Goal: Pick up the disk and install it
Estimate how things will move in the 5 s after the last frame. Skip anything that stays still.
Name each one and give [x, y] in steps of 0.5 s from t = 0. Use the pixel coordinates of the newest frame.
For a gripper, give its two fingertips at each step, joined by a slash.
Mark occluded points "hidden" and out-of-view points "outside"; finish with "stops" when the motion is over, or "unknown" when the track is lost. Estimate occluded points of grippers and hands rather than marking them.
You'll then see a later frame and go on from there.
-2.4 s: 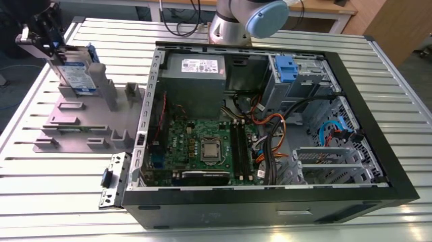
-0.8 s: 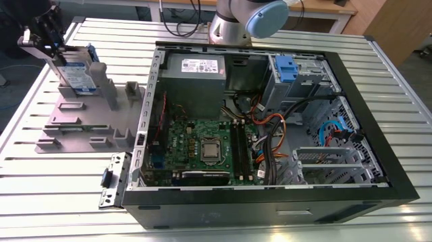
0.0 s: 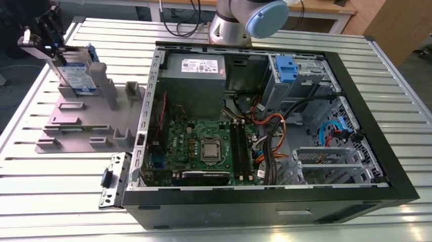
hard disk in blue caddy: [74, 70] [73, 69] [73, 68] [72, 67] [72, 66] [71, 63] [70, 62] [69, 60] [68, 59] stops
gripper: [66, 57]/[62, 65] [66, 57]/[62, 65] [65, 57]/[61, 65] [64, 55]/[60, 63] [63, 52]/[59, 60] [62, 50]/[58, 58] [61, 48]/[56, 56] [60, 46]/[56, 54] [59, 45]/[55, 53] stops

